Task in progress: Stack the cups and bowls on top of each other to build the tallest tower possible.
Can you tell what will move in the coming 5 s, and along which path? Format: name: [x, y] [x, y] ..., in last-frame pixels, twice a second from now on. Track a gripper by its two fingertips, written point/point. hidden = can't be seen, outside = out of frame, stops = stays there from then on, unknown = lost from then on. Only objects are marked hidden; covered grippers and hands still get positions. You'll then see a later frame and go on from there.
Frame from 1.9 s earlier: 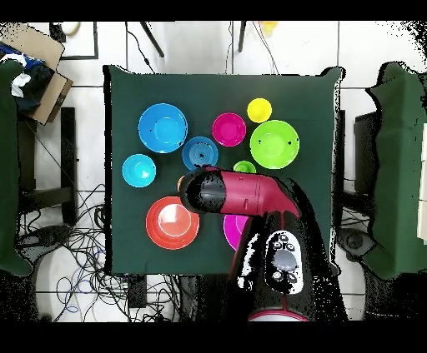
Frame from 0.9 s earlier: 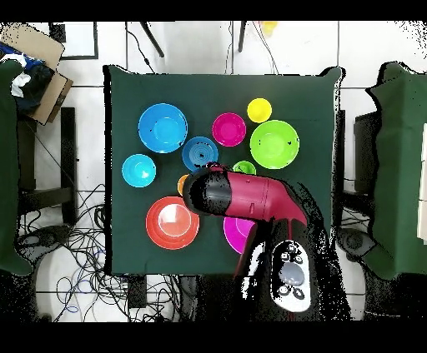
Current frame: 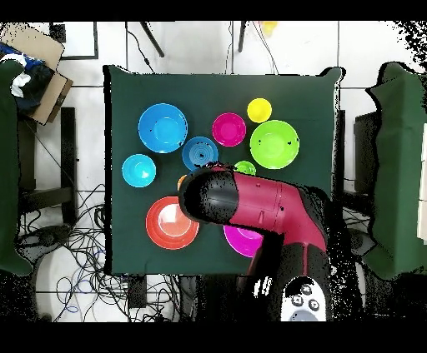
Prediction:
gripper: [226, 171]/[240, 179] [227, 168]/[241, 177] [225, 170]/[239, 179] [221, 181]/[236, 191] [219, 170]/[235, 182] [223, 175]/[240, 188] [235, 191]/[250, 204] [241, 180]/[256, 193] [238, 172]/[252, 183] [233, 172]/[247, 182] [234, 172]/[247, 181]

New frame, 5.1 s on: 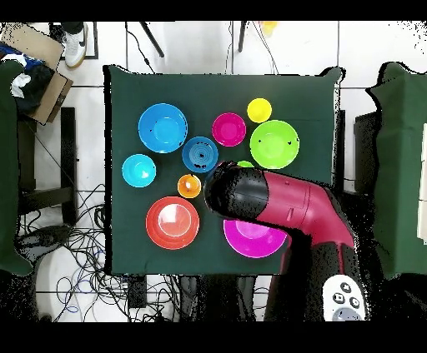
gripper: [234, 172]/[247, 181] [233, 173]/[245, 182] [229, 173]/[241, 181] [225, 176]/[237, 183] [219, 176]/[231, 183] [214, 168]/[227, 174] [212, 149]/[225, 155] [210, 144]/[224, 151] [226, 148]/[239, 156] [233, 146]/[246, 154] [243, 147]/[255, 156]

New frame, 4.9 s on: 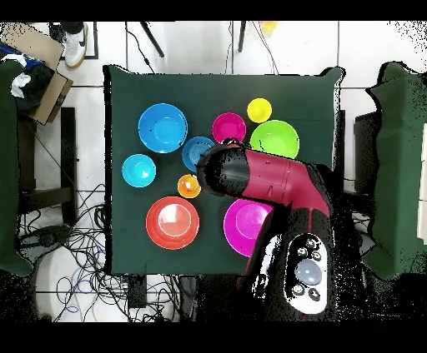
gripper: [241, 145]/[254, 154] [242, 150]/[254, 159] [241, 152]/[253, 160] [239, 153]/[252, 162] [240, 153]/[252, 162] [244, 156]/[257, 161] [234, 146]/[249, 147] [229, 139]/[245, 140] [232, 132]/[248, 133] [227, 127]/[243, 126] [223, 127]/[240, 126]

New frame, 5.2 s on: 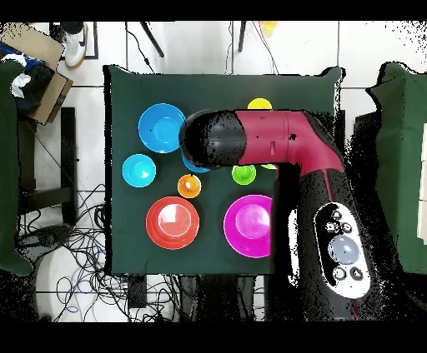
gripper: [217, 128]/[234, 127] [206, 129]/[222, 127] [205, 131]/[220, 129] [209, 140]/[223, 138] [212, 142]/[226, 140] [218, 145]/[231, 144] [227, 148]/[241, 147] [245, 150]/[259, 151] [250, 152]/[264, 153] [248, 152]/[263, 153] [244, 152]/[258, 153]

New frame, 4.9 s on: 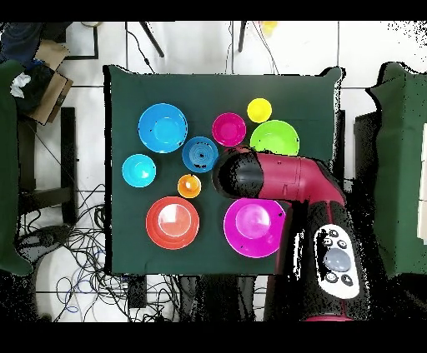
gripper: [244, 152]/[259, 153] [243, 151]/[258, 152] [243, 151]/[258, 152] [239, 152]/[254, 153] [237, 152]/[252, 152] [235, 152]/[249, 153] [227, 152]/[241, 152] [223, 153]/[237, 153] [228, 152]/[241, 153] stops

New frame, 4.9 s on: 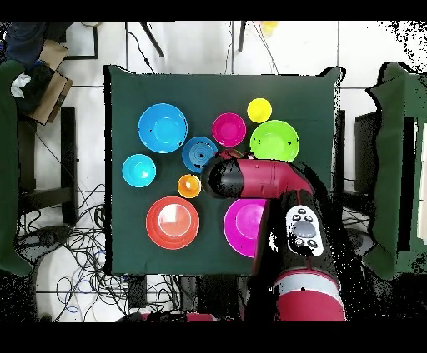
gripper: [231, 154]/[244, 154] [231, 154]/[244, 154] [234, 153]/[248, 153] [235, 151]/[249, 152] [235, 150]/[249, 150] [235, 151]/[249, 152] [234, 153]/[248, 154] [232, 158]/[245, 158] [230, 161]/[242, 161] stops

